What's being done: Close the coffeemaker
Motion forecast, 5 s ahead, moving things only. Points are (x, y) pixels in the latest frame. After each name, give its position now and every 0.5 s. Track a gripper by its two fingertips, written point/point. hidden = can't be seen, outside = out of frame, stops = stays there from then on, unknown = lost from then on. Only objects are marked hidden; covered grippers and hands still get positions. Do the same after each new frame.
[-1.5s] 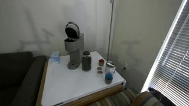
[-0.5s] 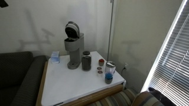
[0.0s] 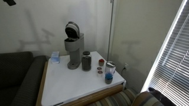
gripper: (14, 3)/outside outside outside (49, 5)/(37, 3) (59, 13)/(47, 11) (60, 12)/(49, 10) (66, 12)/(55, 11) (68, 16)/(57, 15) (71, 14)/(61, 13) (75, 16)/(66, 15) (77, 16)/(70, 16)

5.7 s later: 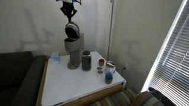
gripper: (70, 21)/(70, 21) (68, 22)/(68, 22) (67, 20)/(67, 20) (68, 18)/(68, 18) (66, 19)/(65, 19) (64, 19)/(64, 19) (68, 19)/(68, 19) (73, 21)/(73, 21) (73, 21)/(73, 21) (67, 26)/(67, 26) (62, 35)/(62, 35)

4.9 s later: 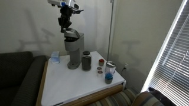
coffeemaker lid with handle: (71, 34) (71, 34) (71, 34) (71, 34) (71, 34) (71, 35) (70, 36) (70, 37) stops
gripper: (63, 33)/(63, 33) (59, 34)/(59, 34) (61, 26)/(61, 26) (71, 24)/(71, 24) (72, 25)/(72, 25) (70, 29)/(70, 29) (68, 31)/(68, 31) (67, 35)/(67, 35) (66, 37)/(66, 37) (66, 34)/(66, 34) (65, 29)/(65, 29)

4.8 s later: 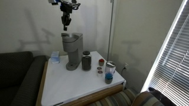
grey coffeemaker: (73, 50) (73, 50) (73, 50) (73, 50) (72, 51) (69, 52) stops
coffeemaker lid with handle: (69, 37) (69, 37) (69, 38) (69, 38) (68, 39) (64, 40) stops
gripper: (66, 31)/(65, 31) (64, 29)/(64, 29) (63, 33)/(63, 33) (62, 36)/(62, 36) (61, 37)/(61, 37) (55, 40)/(55, 40) (55, 41)/(55, 41) (54, 44)/(54, 44) (52, 46)/(52, 46) (52, 45)/(52, 45) (50, 34)/(50, 34)

